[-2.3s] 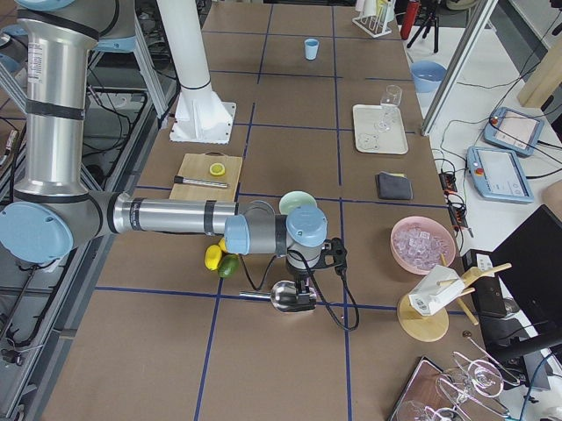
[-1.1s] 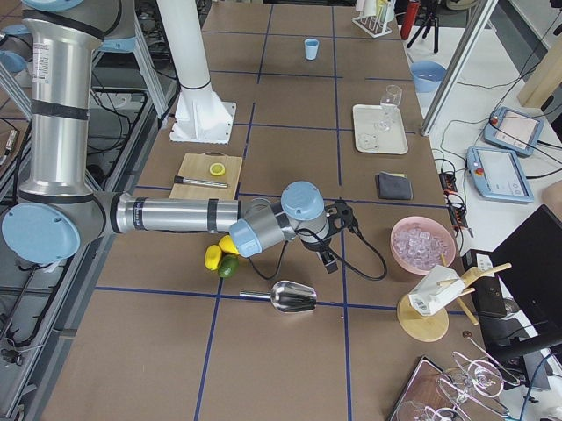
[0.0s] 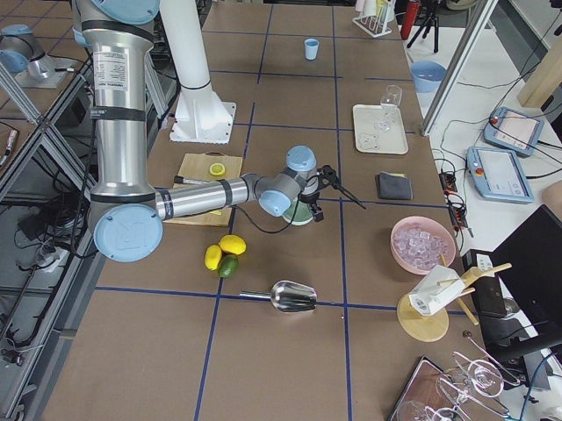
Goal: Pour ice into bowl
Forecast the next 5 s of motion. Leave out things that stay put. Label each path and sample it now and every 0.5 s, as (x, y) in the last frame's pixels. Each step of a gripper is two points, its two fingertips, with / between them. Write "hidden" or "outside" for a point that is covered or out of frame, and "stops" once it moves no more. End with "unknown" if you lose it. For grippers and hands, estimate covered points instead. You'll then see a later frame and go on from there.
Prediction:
light green bowl: (298, 209) (299, 209) (302, 197) (307, 178) (314, 135) (318, 96) (312, 94) (306, 92) stops
robot's right gripper: (306, 202)/(316, 220) (300, 212)/(310, 227) (302, 218)/(304, 221) (311, 192)/(312, 193) (319, 138)/(319, 139) (317, 107)/(317, 108) (307, 101)/(307, 102) (306, 99)/(306, 103) (325, 92)/(325, 105) (347, 114)/(352, 132) (360, 172)/(371, 193)

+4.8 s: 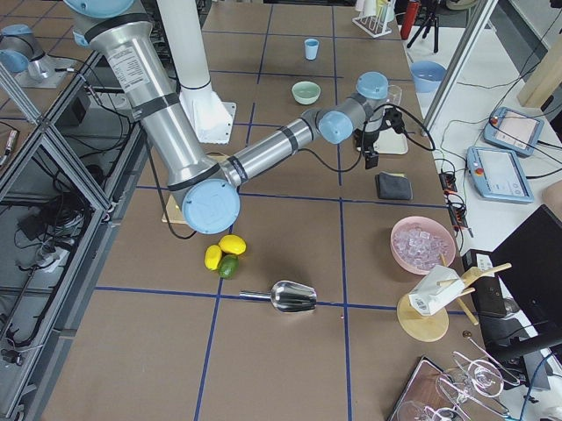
robot's left gripper: outside outside outside (325, 2)/(319, 9) (312, 27)/(309, 34) (300, 39)/(300, 47) (299, 41)/(299, 50) (302, 49)/(302, 58) (306, 47)/(307, 56) (311, 49)/(313, 58) (312, 51)/(314, 60)
robot's right gripper: (358, 148)/(367, 167) (349, 216)/(364, 240) (309, 259)/(321, 287) (295, 261)/(305, 290) stops

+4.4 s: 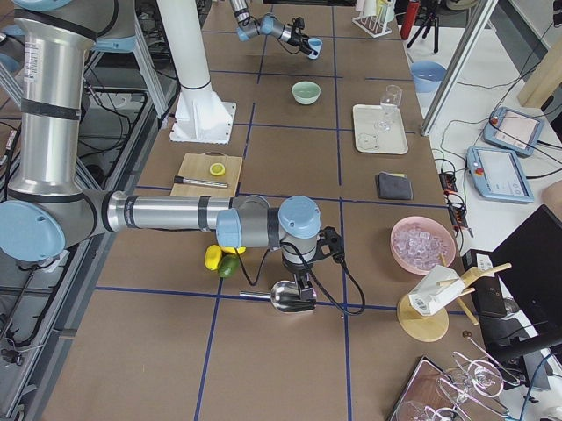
light blue cup: (313, 48) (315, 48) (316, 48) (318, 46) (321, 43) (324, 47) (323, 57) (319, 63) (315, 66) stops
robot's left gripper: (310, 49)/(312, 58) (312, 51)/(314, 59) (313, 52)/(314, 59) (314, 53)/(314, 59) (321, 46)/(318, 55) (326, 50)/(321, 61) (328, 60)/(323, 72) (323, 64)/(317, 77) (322, 64)/(316, 75) (320, 65)/(315, 75) (317, 68)/(313, 76)
robot's right gripper: (293, 264)/(303, 293) (294, 264)/(304, 293) (295, 264)/(304, 293) (295, 264)/(304, 294) (293, 267)/(302, 297) (288, 276)/(294, 307) (284, 280)/(290, 312) stops

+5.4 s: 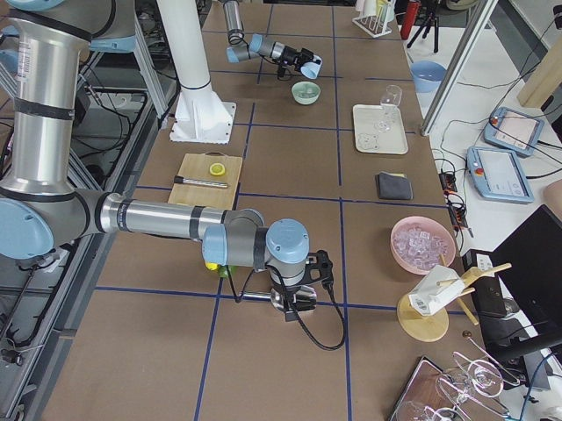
light blue cup: (311, 68) (310, 65) (309, 61) (302, 58) (291, 56) (288, 56) (293, 55) (300, 54) (307, 51) (312, 42) (313, 39)
robot's left gripper: (317, 68)/(313, 75) (317, 67)/(313, 73) (315, 59)/(312, 69) (308, 54)/(304, 68) (298, 61)/(291, 71) (295, 63)/(288, 67) (287, 68)/(277, 70) (298, 69)/(289, 71) (313, 57)/(309, 62) (311, 48)/(310, 52) (311, 41)/(313, 46)

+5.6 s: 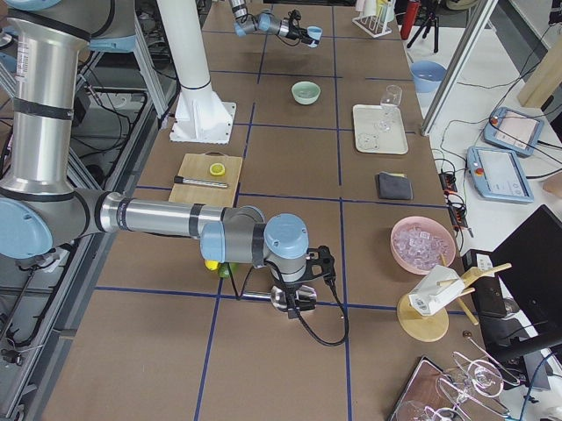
light blue cup: (313, 36) (313, 41) (310, 45) (309, 46) (309, 46) (309, 46) (309, 46) (309, 46) (309, 46) (309, 46) hidden
robot's left gripper: (310, 43)/(313, 49) (309, 47)/(311, 53) (306, 47)/(309, 55) (306, 37)/(308, 46) (312, 23)/(311, 33) (322, 7)/(317, 19) outside/(316, 1) outside outside stops
robot's right gripper: (287, 278)/(293, 310) (287, 278)/(293, 310) (288, 278)/(293, 310) (289, 276)/(295, 308) (290, 275)/(296, 306) (291, 272)/(298, 303) (298, 256)/(307, 286) (309, 217)/(324, 243) (326, 153)/(339, 176) (317, 103)/(324, 121) (313, 86)/(315, 100)

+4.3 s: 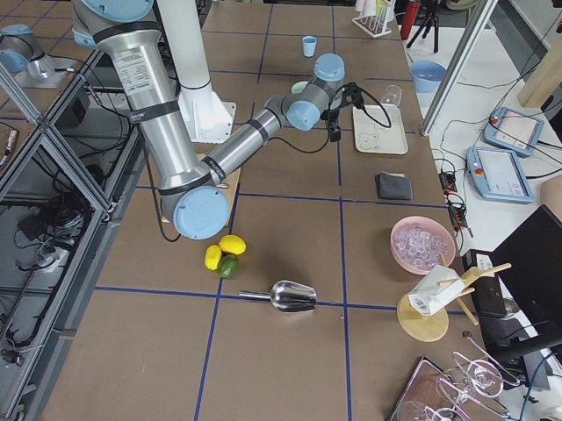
light green bowl: (306, 92) (306, 92) (306, 92) (306, 92) (307, 94) (313, 111) (317, 131) (310, 165) (302, 200) (296, 228) hidden
robot's right gripper: (324, 122)/(333, 142) (313, 91)/(318, 106) (310, 88)/(312, 101) (306, 98)/(306, 107) (309, 101)/(309, 102) (321, 112)/(321, 113) (320, 149)/(320, 150) (308, 196)/(308, 197) (302, 232)/(303, 233) (304, 232)/(310, 246) (312, 246)/(323, 271)

